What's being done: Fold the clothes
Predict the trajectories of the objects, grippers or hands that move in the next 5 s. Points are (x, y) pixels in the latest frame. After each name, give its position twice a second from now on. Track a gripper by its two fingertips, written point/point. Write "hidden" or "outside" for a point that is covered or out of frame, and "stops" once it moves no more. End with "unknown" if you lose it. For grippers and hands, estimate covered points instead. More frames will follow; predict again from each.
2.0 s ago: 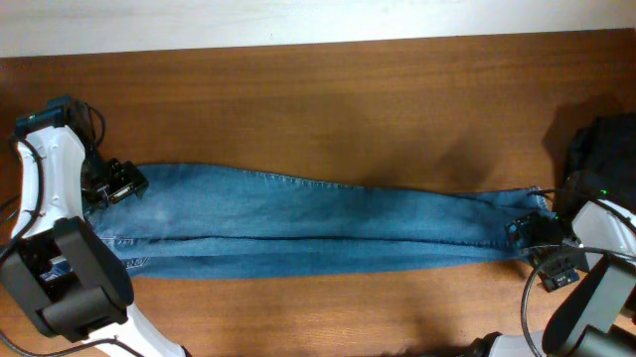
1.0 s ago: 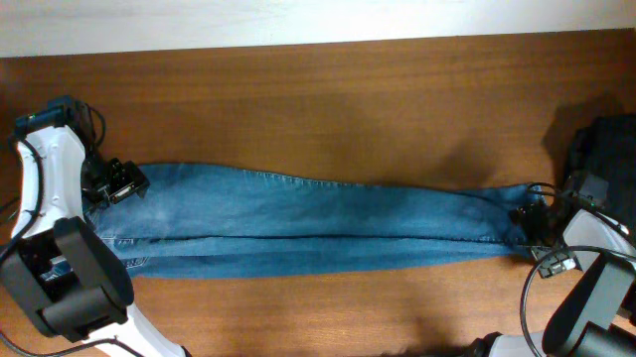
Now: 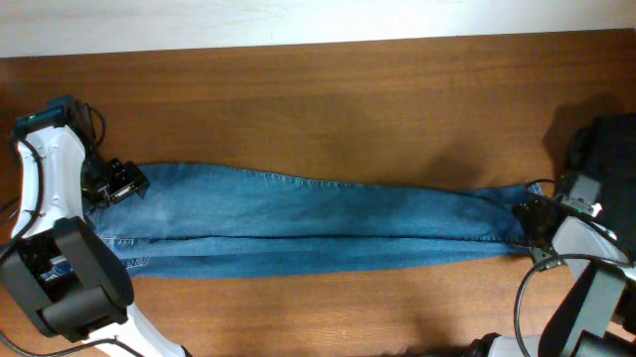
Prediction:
blue jeans: (262, 222) (262, 222) (259, 222) (241, 221) (237, 221) (237, 224) (250, 223) (272, 219) (288, 215) (279, 217) (270, 218)
robot's right gripper: (520, 221)/(537, 259) (516, 224)/(534, 261) (503, 223)/(523, 260) (486, 218)/(505, 245) (490, 226)/(491, 226) (486, 229)/(487, 230) (502, 219)/(503, 220) (551, 179)/(552, 180) (565, 159)/(567, 160) (493, 173)/(495, 173) (437, 185)/(438, 185)

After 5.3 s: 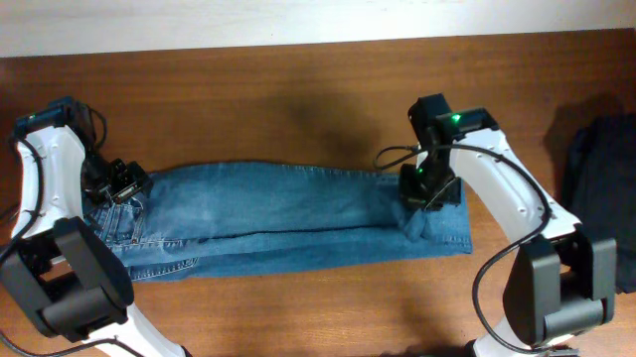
robot's right gripper: (414, 207)/(417, 208) (382, 212)/(419, 220) (354, 212)/(385, 219) (347, 198)/(376, 202) (359, 175)/(401, 176) (398, 167)/(442, 172) (423, 185)/(426, 186) (389, 214)/(389, 214) (353, 237)/(356, 238) (351, 228)/(353, 229) (355, 198)/(381, 204)

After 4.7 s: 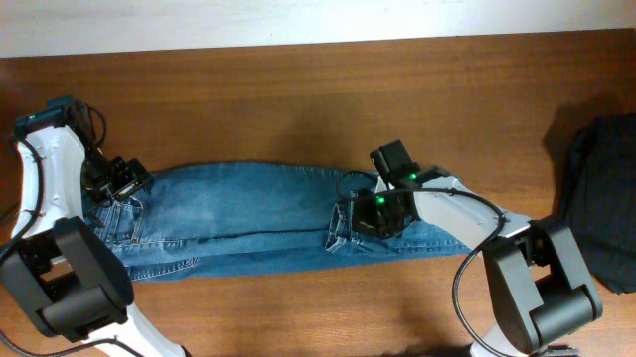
robot's right gripper: (354, 227)/(355, 228) (376, 175)/(425, 182) (434, 200)/(483, 207) (429, 215)/(474, 219) (423, 213)/(465, 215) (422, 217)/(464, 219) (422, 219)/(463, 221) (433, 222)/(443, 223) (416, 226)/(457, 228) (426, 227)/(469, 230) (422, 225)/(463, 225)

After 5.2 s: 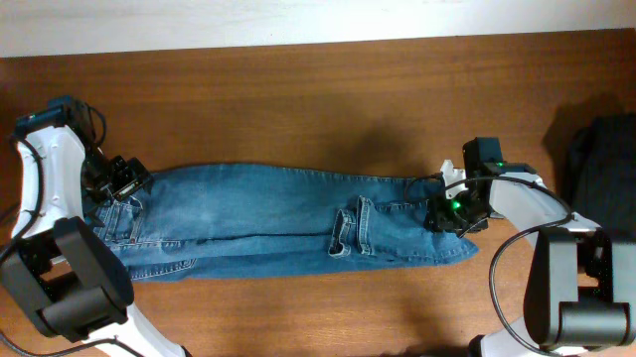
blue jeans: (265, 222) (281, 219) (343, 205) (327, 204) (311, 207) (301, 208) (301, 208) (306, 208) (318, 207) (330, 206) (329, 205)
robot's right gripper: (426, 227)/(446, 227) (455, 218)/(457, 218) (519, 195)/(522, 196) (462, 172)/(464, 172) (378, 178)/(391, 178) (318, 196)/(352, 194) (345, 215)/(383, 208) (327, 239)/(365, 217) (369, 216)/(370, 215) (437, 186)/(438, 185) (458, 180)/(460, 180)

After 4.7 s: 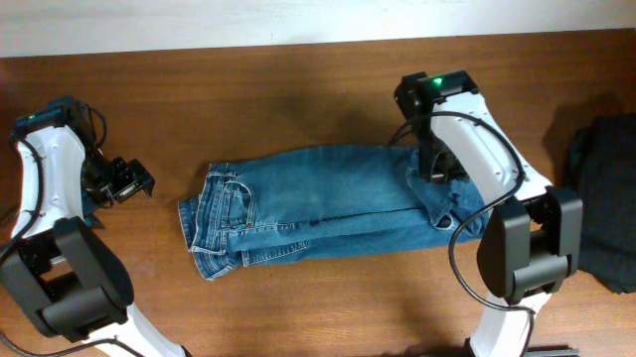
blue jeans: (335, 205) (326, 205) (320, 205) (320, 205) (322, 205) (323, 204) (324, 204) (325, 204) (326, 204) (328, 204) (281, 208)
robot's left gripper: (105, 226)/(148, 195) (104, 224)/(147, 194) (104, 224)/(147, 194) (104, 224)/(147, 194) (105, 224)/(147, 194) (104, 221)/(146, 190) (180, 232)/(209, 204) (192, 240)/(218, 211) (213, 234)/(240, 211) (223, 228)/(225, 227) (170, 224)/(172, 222)
robot's right gripper: (461, 180)/(463, 180) (422, 188)/(425, 188) (365, 201)/(413, 193) (354, 186)/(402, 182) (306, 225)/(351, 217) (343, 169)/(394, 168) (398, 153)/(449, 160) (404, 147)/(455, 154) (404, 148)/(455, 155) (404, 149)/(456, 156) (407, 155)/(459, 161)

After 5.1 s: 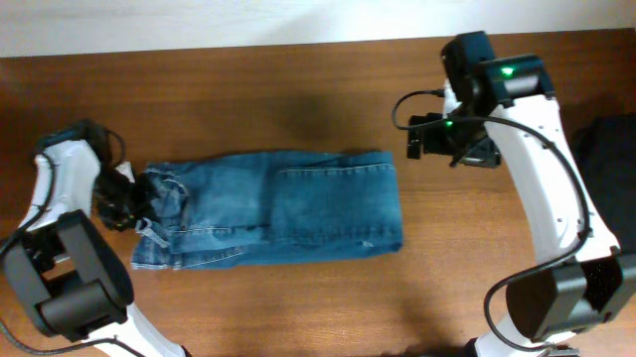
blue jeans: (269, 209) (270, 204) (272, 198) (281, 196) (296, 196) (304, 194) (311, 193) stops
robot's left gripper: (155, 224)/(158, 222) (132, 202)/(135, 200) (160, 180)/(164, 178) (214, 164)/(218, 163) (229, 160)/(233, 160) (262, 150)/(266, 149) (299, 156)/(303, 157) (337, 181)/(341, 182) (344, 191)/(357, 195) (348, 196)/(391, 216) (306, 124)/(356, 142)
robot's right gripper: (415, 154)/(467, 161) (458, 148)/(512, 163) (458, 149)/(512, 164) (461, 150)/(516, 165) (448, 166)/(499, 179) (421, 186)/(465, 202) (400, 189)/(443, 201) (400, 184)/(442, 197) (414, 182)/(455, 199) (414, 178)/(456, 195) (413, 179)/(450, 194)

